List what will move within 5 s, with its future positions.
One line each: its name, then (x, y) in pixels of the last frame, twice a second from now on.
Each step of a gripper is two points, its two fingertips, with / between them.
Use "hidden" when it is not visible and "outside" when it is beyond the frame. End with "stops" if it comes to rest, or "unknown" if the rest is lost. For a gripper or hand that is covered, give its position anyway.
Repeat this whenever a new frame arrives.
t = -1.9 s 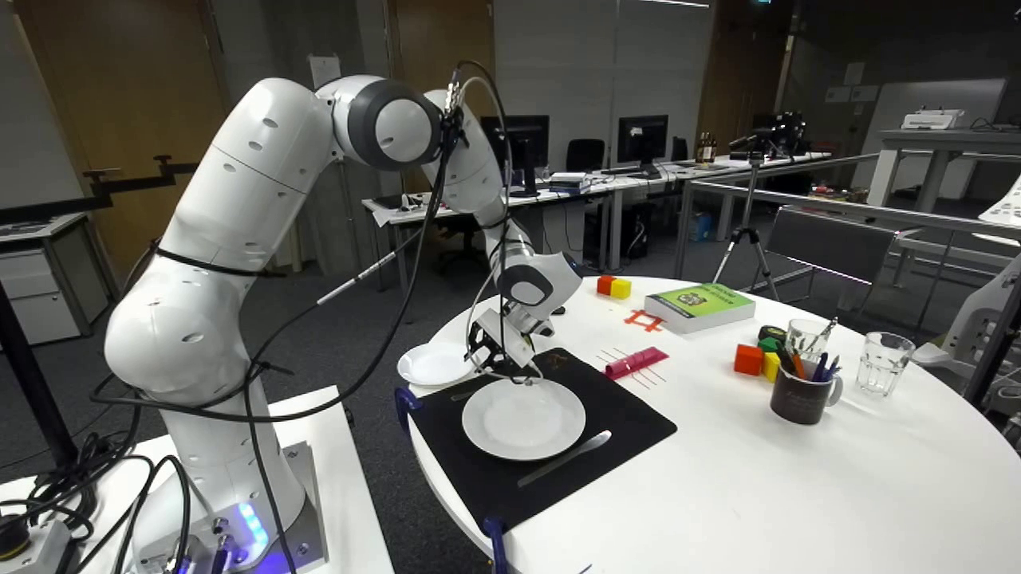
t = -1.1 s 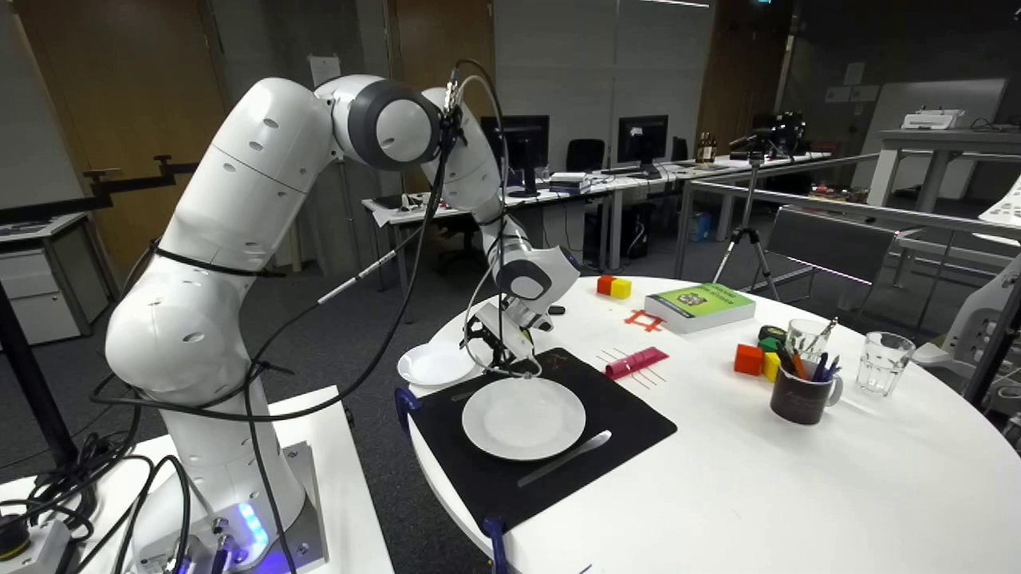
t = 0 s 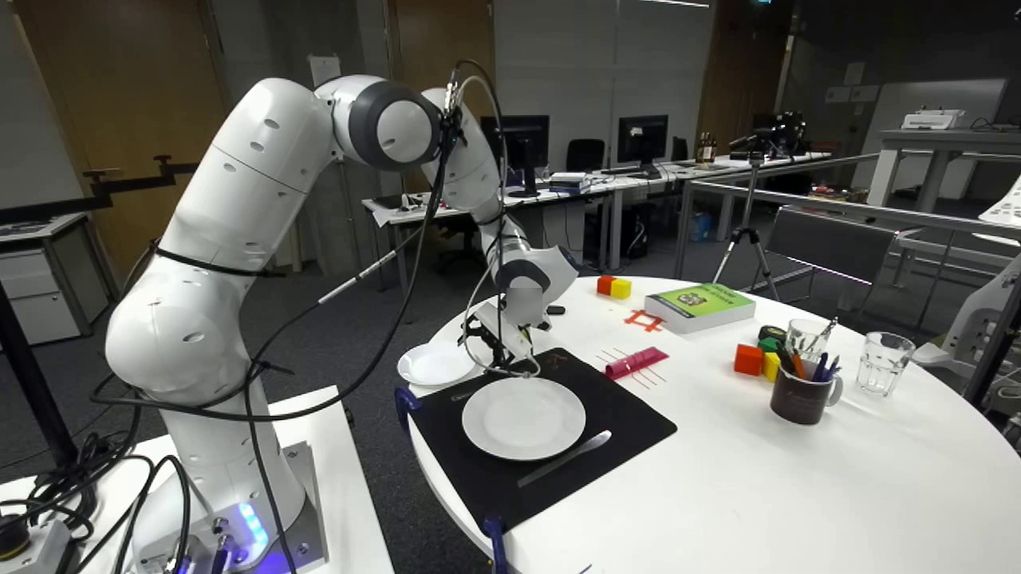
small white plate: (436, 364) (436, 364) (436, 364) (436, 364) (436, 364) (436, 364) (434, 364) (427, 363) (424, 356) (427, 351) (433, 341)
gripper: (484, 371)/(460, 347) (483, 370)/(458, 345) (481, 370)/(456, 345) (479, 373)/(455, 348) (478, 373)/(454, 347) (475, 371)/(451, 345) (470, 370)/(448, 343) (461, 367)/(448, 351) (455, 361)/(454, 359) (457, 359)/(456, 358) (465, 352)/(464, 351)

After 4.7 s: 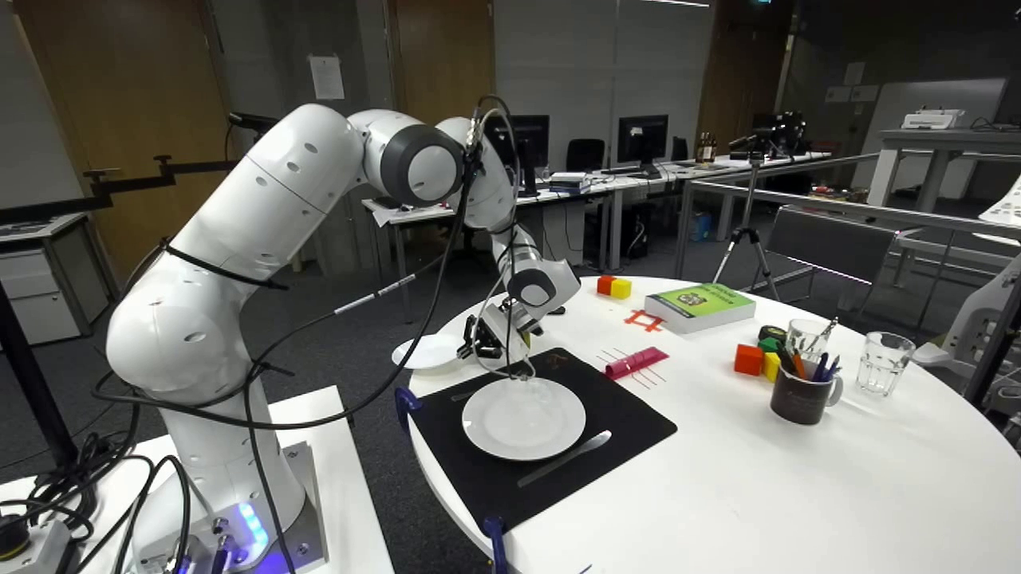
small white plate: (428, 351) (437, 332) (446, 314) (458, 304) (470, 301) (485, 311) (505, 329) (529, 339) (530, 340) (530, 346) (533, 360)
gripper: (459, 357)/(458, 356) (473, 342)/(472, 341) (479, 319)/(478, 318) (487, 304)/(486, 303) (499, 306)/(499, 305) (512, 316)/(511, 315) (536, 345)/(535, 343) (545, 360)/(544, 358) (545, 360)/(544, 358) (544, 366)/(543, 364) (550, 386)/(549, 384)

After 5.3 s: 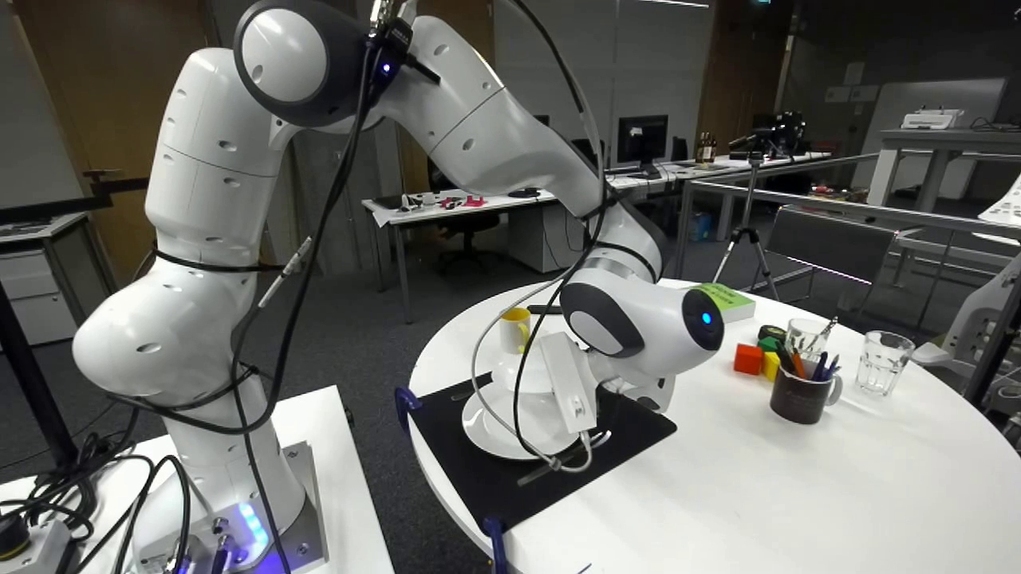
small white plate: (536, 370) (538, 375) (538, 382) (538, 388) (538, 392) (533, 399) (528, 405) (525, 408) stops
gripper: (556, 395)/(555, 393) (557, 399)/(556, 397) (552, 406)/(552, 404) (553, 413)/(553, 411) (553, 418)/(552, 416) (545, 427)/(545, 425) (539, 434)/(539, 432) stops

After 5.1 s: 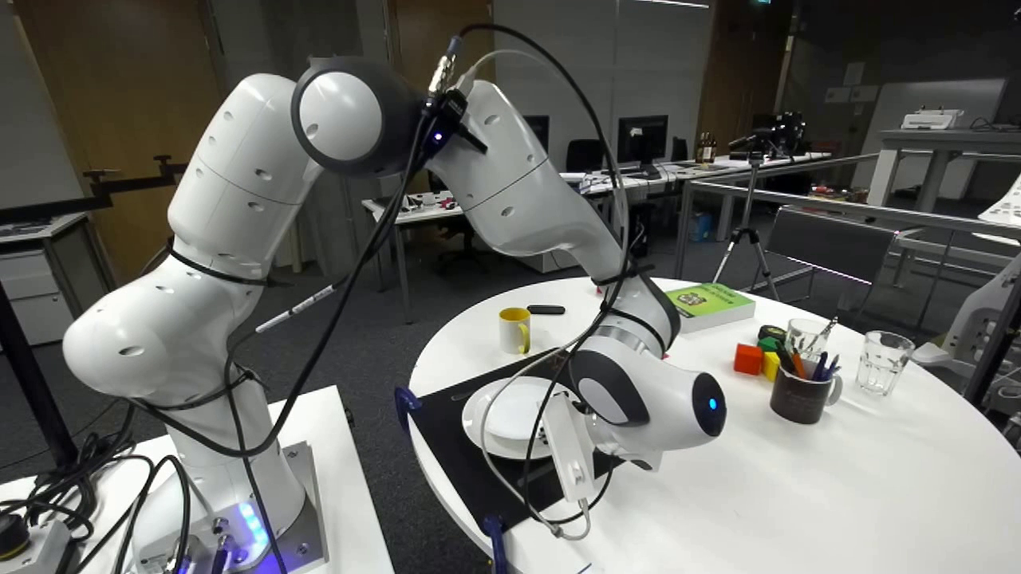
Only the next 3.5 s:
gripper: (542, 439)/(541, 437) (541, 442)/(541, 440) (542, 448)/(538, 434) (545, 448)/(533, 408) (565, 437)/(546, 390) (590, 410)/(563, 364) (605, 377)/(571, 332) (607, 351)/(568, 308)

